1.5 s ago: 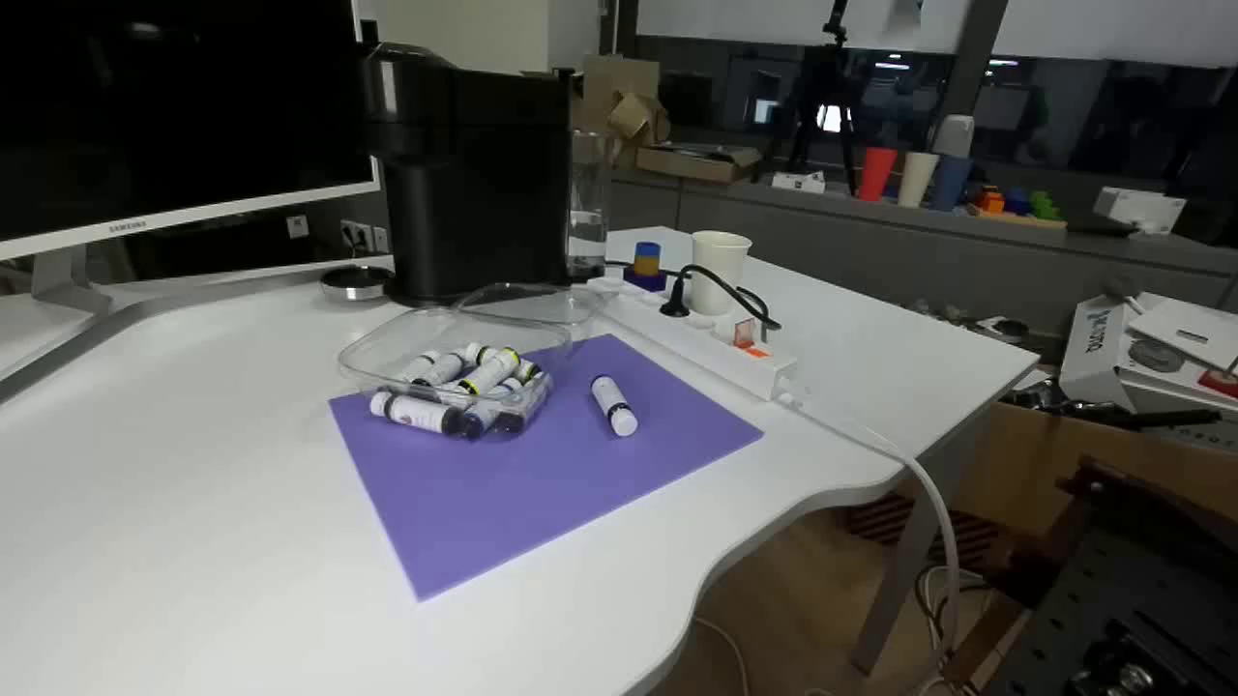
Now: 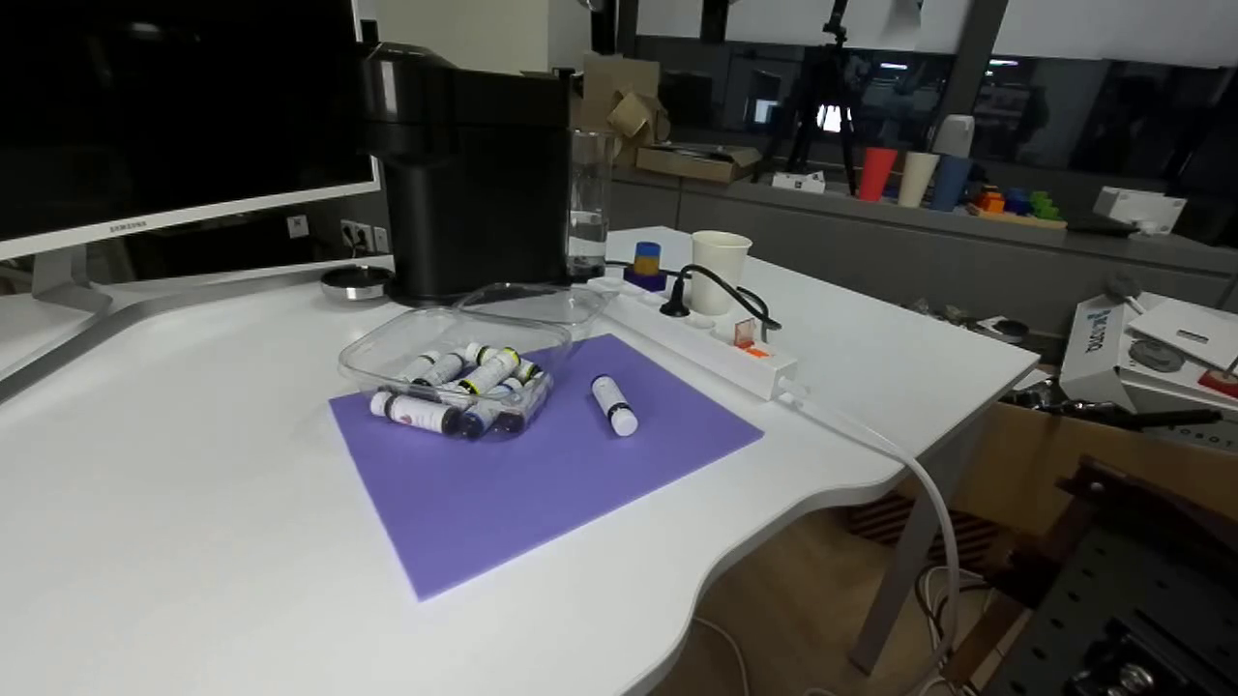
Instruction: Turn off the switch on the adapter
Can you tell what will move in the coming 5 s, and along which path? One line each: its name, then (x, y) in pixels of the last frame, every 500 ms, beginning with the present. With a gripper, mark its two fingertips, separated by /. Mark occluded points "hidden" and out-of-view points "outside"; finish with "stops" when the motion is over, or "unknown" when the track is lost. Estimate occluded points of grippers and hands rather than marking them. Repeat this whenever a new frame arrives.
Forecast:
gripper: (704, 42)/(608, 51) (779, 145)/(708, 162) (781, 159)/(714, 178) (797, 186)/(735, 207) (801, 247)/(771, 260) (776, 285)/(773, 287) (765, 327)/(765, 328) (765, 344)/(765, 344) (752, 346)/(751, 346) stops

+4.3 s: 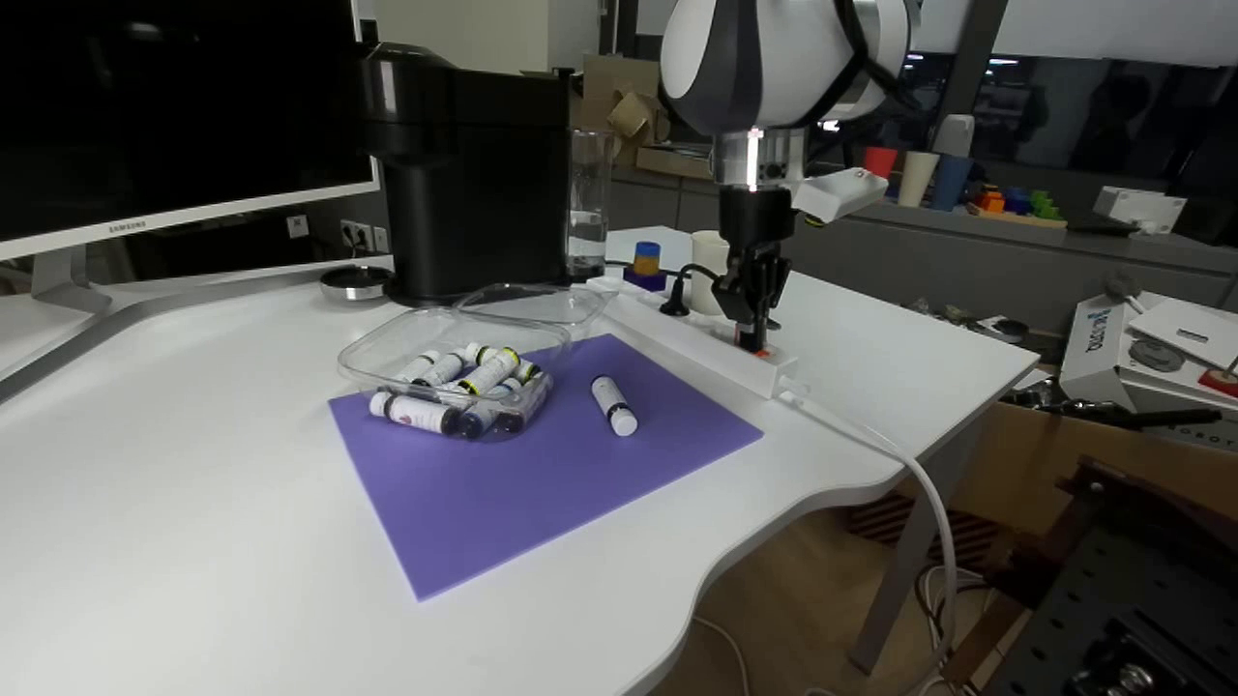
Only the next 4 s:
white power strip with orange switch: (689, 336) (692, 332) (696, 331) (703, 332) (724, 334) (735, 336) (729, 339) (716, 342) (704, 346)
gripper: (751, 347)/(750, 348) (753, 345)/(752, 345) (753, 345)/(753, 346) (758, 348)/(758, 348) (774, 351)/(774, 351) (788, 349)/(788, 349) (777, 359)/(777, 360) (742, 291)/(740, 293) (768, 218)/(732, 239)

